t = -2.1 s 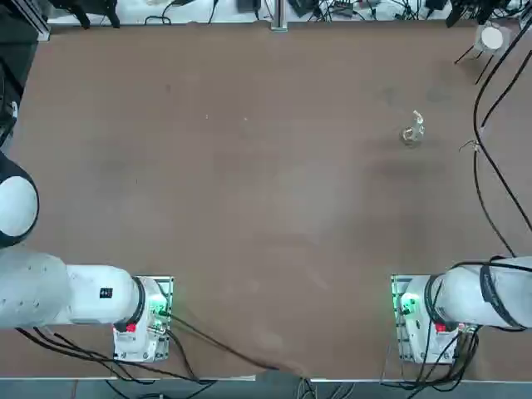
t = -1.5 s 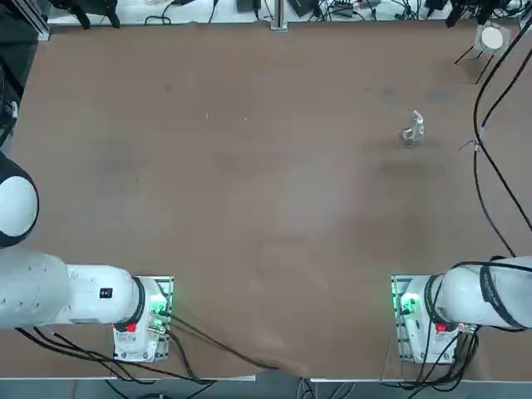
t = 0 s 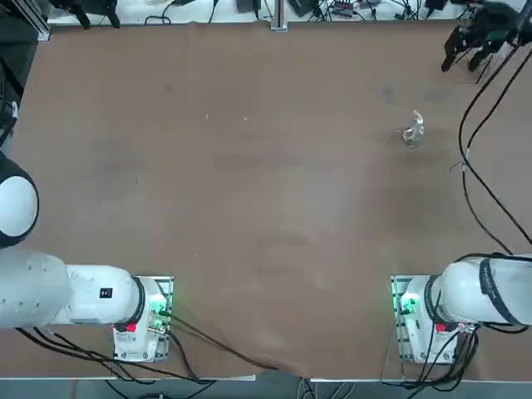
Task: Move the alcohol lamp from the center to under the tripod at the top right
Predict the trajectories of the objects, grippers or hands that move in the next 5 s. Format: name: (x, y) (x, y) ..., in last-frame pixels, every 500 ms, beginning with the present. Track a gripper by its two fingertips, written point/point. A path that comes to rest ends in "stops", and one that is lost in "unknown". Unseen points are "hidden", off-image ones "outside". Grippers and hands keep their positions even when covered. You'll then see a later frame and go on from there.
glass alcohol lamp: (413, 131) (413, 131) (413, 131) (413, 131) (413, 131) (413, 131) (413, 131) (413, 131) (413, 130) (415, 129) (435, 113)
right gripper: (444, 70)/(471, 70) (438, 84)/(463, 84) (431, 98)/(455, 98) (427, 105)/(449, 105) (418, 113)/(439, 113) (409, 118)/(429, 118) (408, 122)/(427, 122) (409, 125)/(425, 125) (411, 126)/(424, 126) (414, 125)/(424, 126) (434, 108)/(445, 110)

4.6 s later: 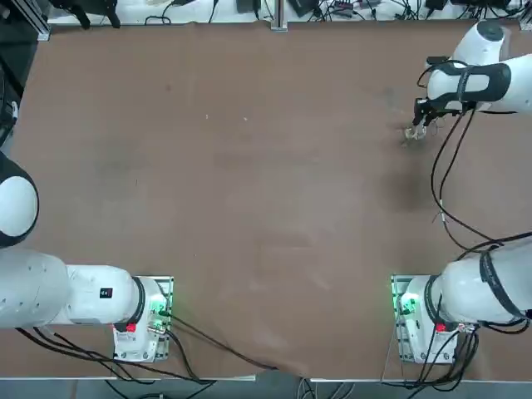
glass alcohol lamp: (416, 129) (441, 108) (455, 96) (465, 87) (466, 85) (465, 83) (465, 82) (465, 80) (465, 80) hidden hidden
right gripper: (415, 125)/(426, 126) (441, 103)/(451, 105) (455, 89)/(465, 93) (465, 80)/(475, 85) (467, 76)/(477, 82) (465, 76)/(476, 81) (463, 74)/(477, 81) (461, 72)/(479, 80) (459, 76)/(476, 84) (457, 87)/(468, 93) (455, 98)/(460, 102)

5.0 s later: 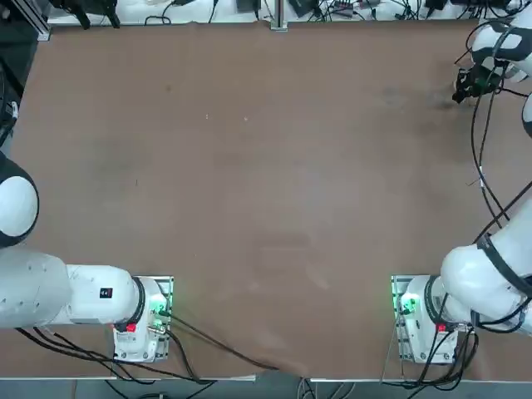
right gripper: (455, 98)/(460, 102) (455, 94)/(460, 98) (455, 90)/(460, 94) (455, 83)/(460, 88) (456, 79)/(460, 84) (459, 78)/(463, 81) (461, 76)/(465, 79) (461, 74)/(466, 78) (457, 71)/(465, 77) (450, 65)/(466, 75) (451, 43)/(473, 54)

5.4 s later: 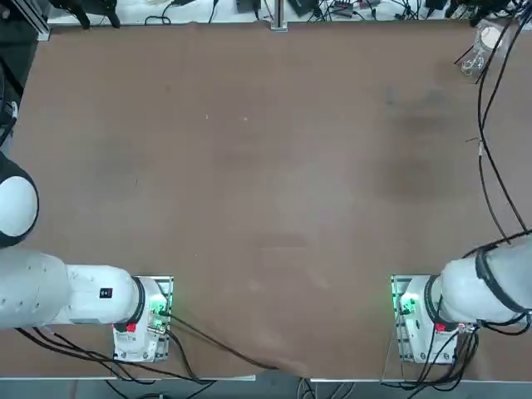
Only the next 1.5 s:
right gripper: (447, 17)/(473, 25) (441, 3)/(467, 8) (442, 5)/(471, 8) (452, 25)/(483, 22)

